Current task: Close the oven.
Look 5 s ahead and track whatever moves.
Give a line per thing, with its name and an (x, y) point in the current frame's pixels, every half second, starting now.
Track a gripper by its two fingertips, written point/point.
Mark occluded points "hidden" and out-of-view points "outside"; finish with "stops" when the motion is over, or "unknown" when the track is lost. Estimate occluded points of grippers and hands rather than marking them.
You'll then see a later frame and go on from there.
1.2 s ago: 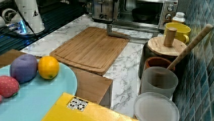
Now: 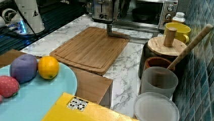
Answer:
toaster oven glass door: (133, 29) (133, 29) (133, 29) (133, 29) (133, 29) (133, 29) (134, 28) (134, 25) (135, 19) (137, 15) (138, 13)
robot gripper: outside outside (126, 39)/(128, 37) (126, 40)/(129, 38) (128, 40)/(130, 39) (127, 40)/(130, 39) (127, 37)/(130, 36) (129, 29)/(132, 28) (132, 19)/(135, 17) (137, 6)/(139, 5) outside

